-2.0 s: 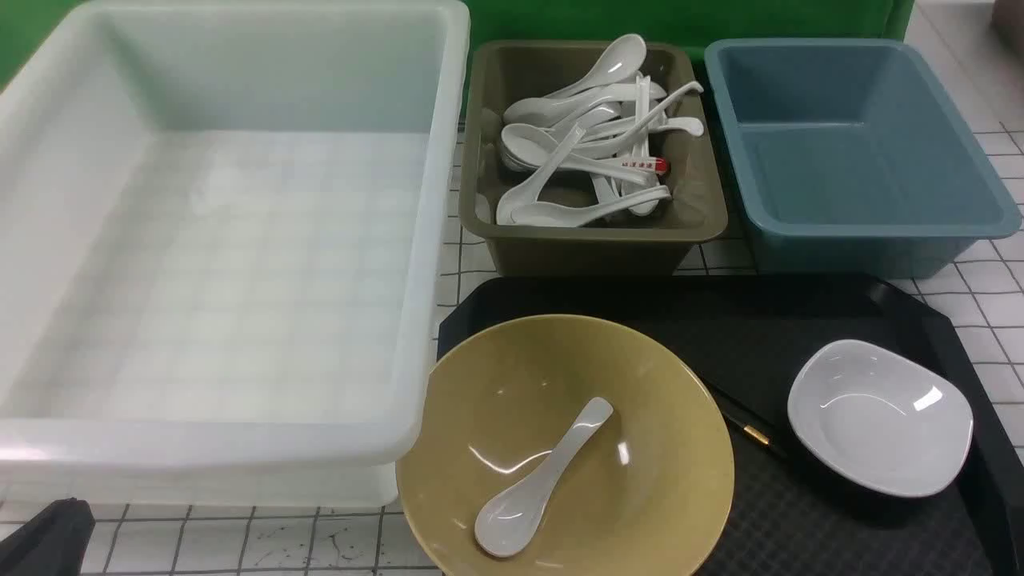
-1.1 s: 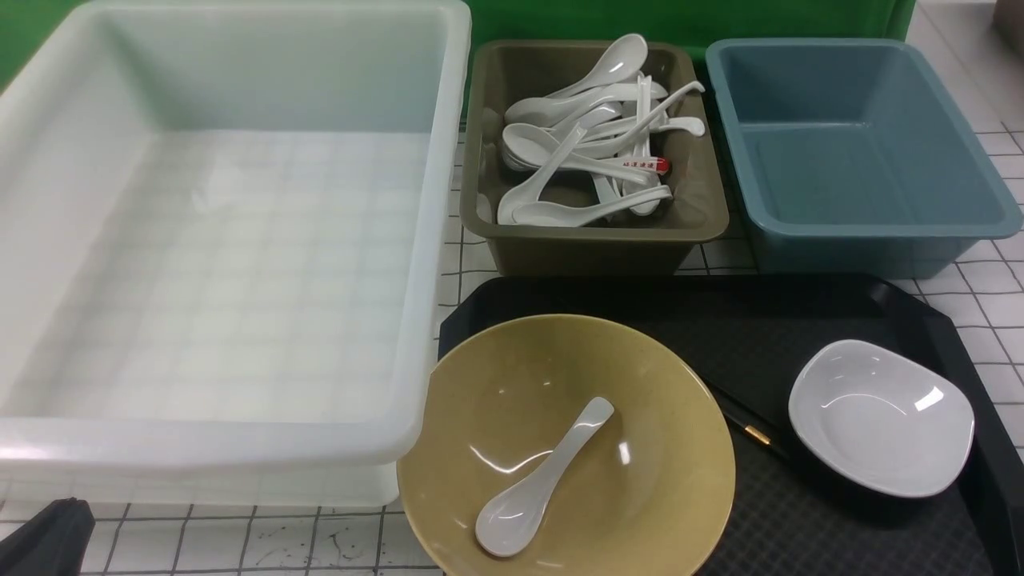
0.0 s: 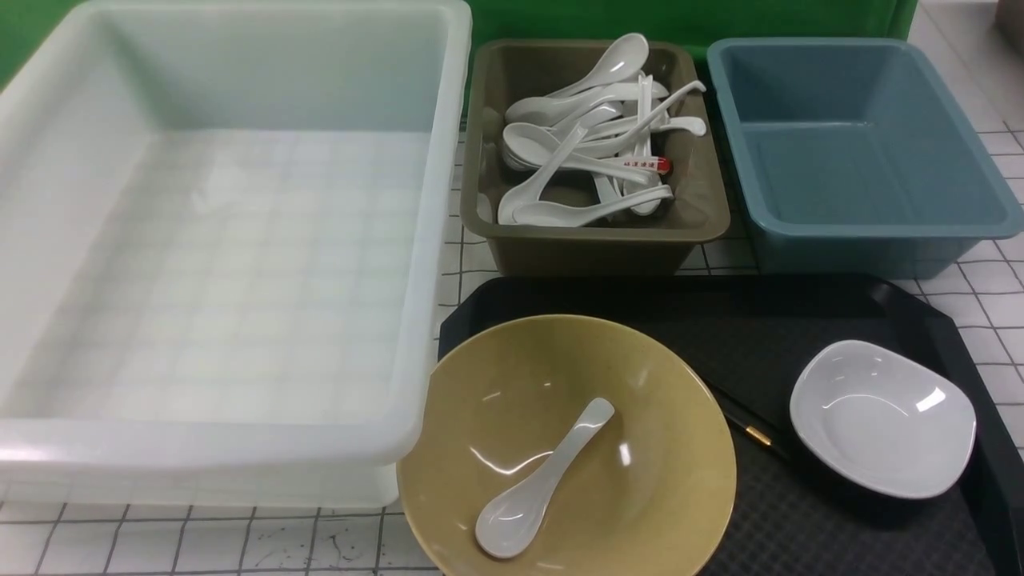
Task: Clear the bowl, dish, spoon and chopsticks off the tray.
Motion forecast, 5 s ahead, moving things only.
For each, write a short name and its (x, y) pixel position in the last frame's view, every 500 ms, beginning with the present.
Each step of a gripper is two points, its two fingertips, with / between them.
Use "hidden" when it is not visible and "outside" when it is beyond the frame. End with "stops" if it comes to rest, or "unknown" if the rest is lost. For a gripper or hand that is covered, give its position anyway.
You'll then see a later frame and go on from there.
white soup spoon: (541, 480) (541, 480) (541, 480) (535, 500) (524, 457) (596, 186) (579, 141) hidden hidden hidden (576, 131)
large tan bowl: (566, 454) (566, 454) (566, 454) (566, 459) (566, 458) (566, 456) (571, 454) (592, 442) (707, 438) (659, 219) (298, 282)
robot's left gripper: outside (149, 163)/(150, 163) (587, 371)/(590, 374) (558, 411)/(592, 460) (579, 434)/(590, 448) (662, 73)/(677, 82) (575, 147)/(625, 203) (588, 340)/(607, 391) (665, 304)/(667, 306) (546, 86)/(548, 87) (16, 203)/(19, 202)
robot's right gripper: outside outside outside (998, 437)/(1004, 434) (994, 435)/(1000, 432) (974, 431)/(980, 428) (974, 429)/(979, 426) (973, 428)/(979, 424) (973, 428)/(979, 424) (973, 433)/(979, 429) (972, 406)/(978, 401)

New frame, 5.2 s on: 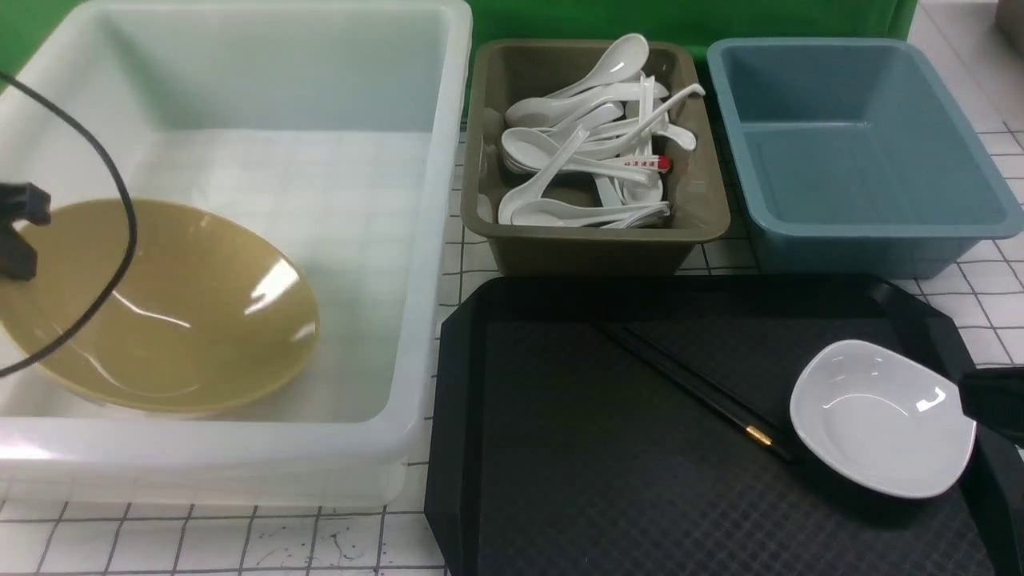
large tan bowl: (154, 307) (99, 323) (94, 323) stops
small white dish: (882, 418) (882, 418) (882, 418) (860, 417) (758, 408) (573, 386) (388, 365) (313, 364) (311, 376) (309, 388) (309, 389)
plain black chopstick: (749, 413) (749, 413) (749, 413) (745, 417) (741, 422) (741, 422) (741, 422) (740, 421) (740, 419) (739, 416) (771, 414)
robot's left gripper: (14, 266)/(16, 265) outside (59, 36)/(89, 38) outside outside outside outside outside outside outside outside
robot's right gripper: (969, 395)/(975, 391) (936, 434)/(970, 417) (881, 351)/(931, 324) (872, 398)/(908, 383) (896, 310)/(902, 307) (387, 158)/(394, 152) (365, 272)/(376, 262) (456, 200)/(506, 147) (775, 452)/(809, 426) (783, 475)/(796, 465) (858, 446)/(861, 442)

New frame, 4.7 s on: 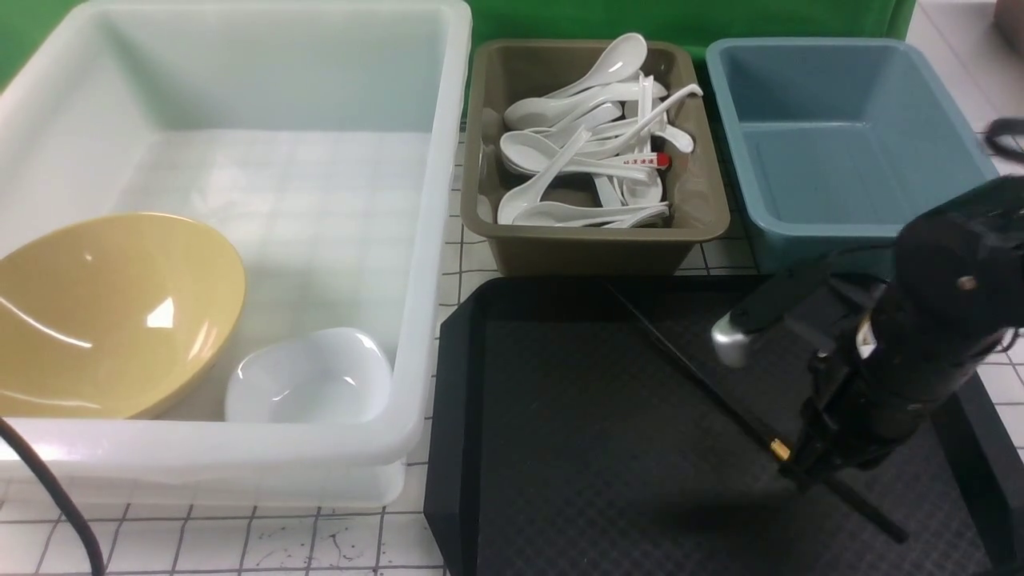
black chopstick with gold band: (707, 382) (685, 407) (667, 427) (787, 321) (838, 105) (800, 178) stops
plain black chopstick: (757, 413) (781, 415) (800, 418) (800, 418) (800, 418) (798, 417) (789, 416) (779, 417) (782, 382) (808, 227) (807, 199)
robot's right gripper: (822, 461)/(827, 455) (816, 437)/(820, 433) (689, 488)/(708, 469) (801, 349)/(808, 340) (837, 157)/(869, 151) (853, 437)/(892, 413) (829, 468)/(836, 463) (817, 447)/(823, 443) (799, 485)/(806, 480) (818, 156)/(826, 151) (832, 116)/(858, 109)

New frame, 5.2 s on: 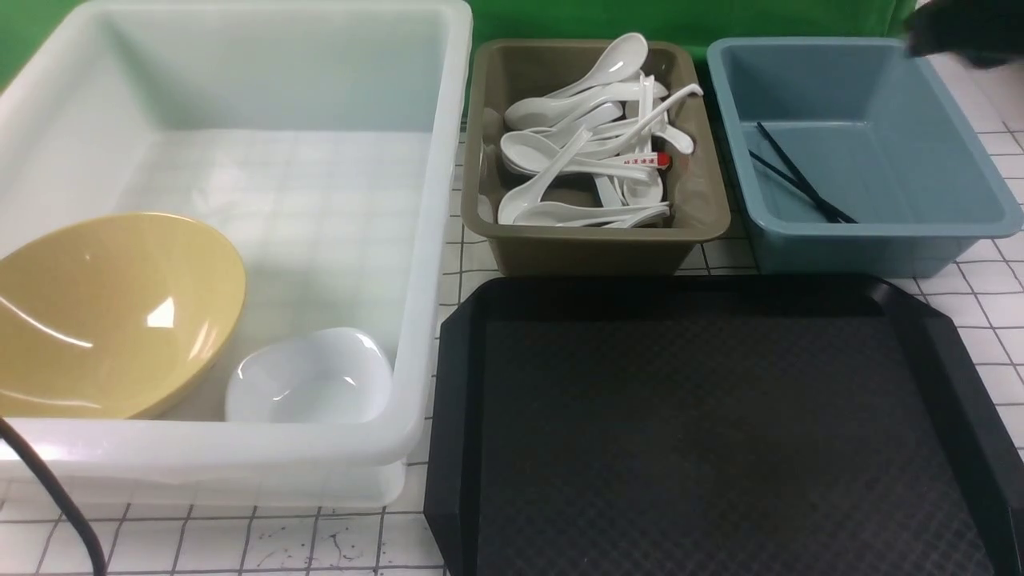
robot's left gripper: outside outside outside outside outside outside outside (48, 526)/(48, 526) stops
robot's right gripper: (934, 23)/(950, 19) (1022, 380)/outside outside outside outside outside stops

